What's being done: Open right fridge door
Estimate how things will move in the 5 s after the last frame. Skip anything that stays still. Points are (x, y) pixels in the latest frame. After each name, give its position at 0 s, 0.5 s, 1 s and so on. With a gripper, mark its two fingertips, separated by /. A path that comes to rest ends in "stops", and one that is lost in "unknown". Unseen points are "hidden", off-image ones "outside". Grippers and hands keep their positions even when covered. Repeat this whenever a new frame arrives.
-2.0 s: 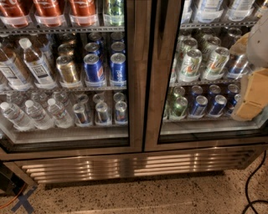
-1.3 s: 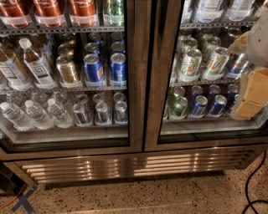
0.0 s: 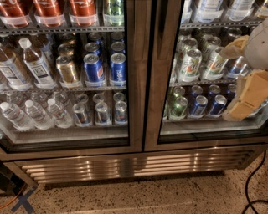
robot gripper: (220, 53)/(224, 117) (195, 54)/(195, 115) (187, 50)/(184, 112) (187, 44)/(181, 107) (188, 38)/(179, 103) (189, 33)/(180, 97) (191, 28)/(181, 90) (190, 25)/(180, 88) (185, 18)/(175, 81) (183, 18)/(172, 77) (183, 17)/(169, 77)

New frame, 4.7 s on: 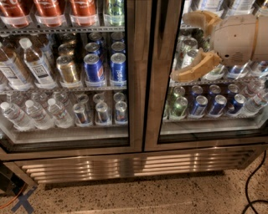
robot gripper: (183, 18)/(171, 76) (183, 17)/(169, 78) (183, 16)/(166, 80) (183, 16)/(163, 80) (171, 27)/(155, 79) (170, 30)/(154, 82) (169, 28)/(156, 76) (167, 25)/(159, 69) (165, 22)/(158, 67) (162, 25)/(156, 66) (160, 29)/(154, 65)

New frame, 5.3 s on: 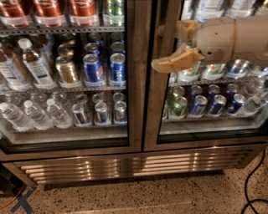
steel-framed glass fridge door: (208, 74) (209, 75) (209, 75) (209, 76) (210, 77) (210, 78) (211, 79) (212, 81) (212, 82) (213, 83) (214, 84)
robot gripper: (158, 31)/(152, 64) (159, 34)/(154, 56) (159, 37)/(156, 48) (159, 38)/(158, 42) (160, 41)/(159, 44) (162, 44)/(161, 47) (165, 47)/(163, 51) (171, 48)/(169, 52) (173, 48)/(172, 52) (178, 53)/(177, 57) (180, 54)/(178, 59)

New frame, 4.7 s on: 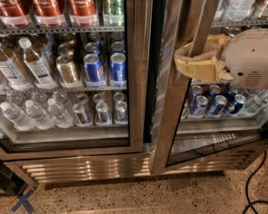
steel-framed glass fridge door: (213, 83) (214, 85) (215, 86) (215, 87) (216, 87) (215, 86) (214, 85) (215, 86) (218, 90) (219, 92) (219, 92)
robot gripper: (177, 52)/(175, 56) (181, 55)/(179, 60) (184, 58)/(182, 62) (186, 60)/(184, 64) (188, 61)/(186, 66) (210, 47)/(186, 80) (232, 33)/(186, 95) (250, 24)/(190, 105) (261, 24)/(198, 107) (266, 24)/(204, 108) (266, 24)/(204, 108)

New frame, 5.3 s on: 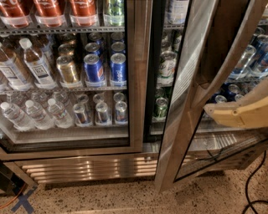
robot gripper: (266, 24)/(204, 107) (266, 24)/(204, 107) (266, 24)/(205, 102) (265, 25)/(208, 92) (257, 32)/(214, 79) (246, 46)/(219, 70) (237, 57)/(234, 61) (239, 54)/(236, 58) stops

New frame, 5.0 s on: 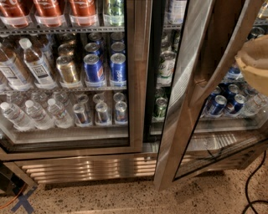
steel-framed glass fridge door: (219, 91) (219, 92) (220, 93) (221, 94) (222, 95) (222, 95) (222, 95) (222, 95) (222, 96) stops
robot gripper: (238, 53)/(236, 57) (252, 38)/(216, 75) (261, 32)/(211, 81) (266, 24)/(207, 94) (266, 23)/(205, 105) (266, 22)/(205, 103) (266, 21)/(204, 100) (266, 27)/(227, 108) outside outside outside

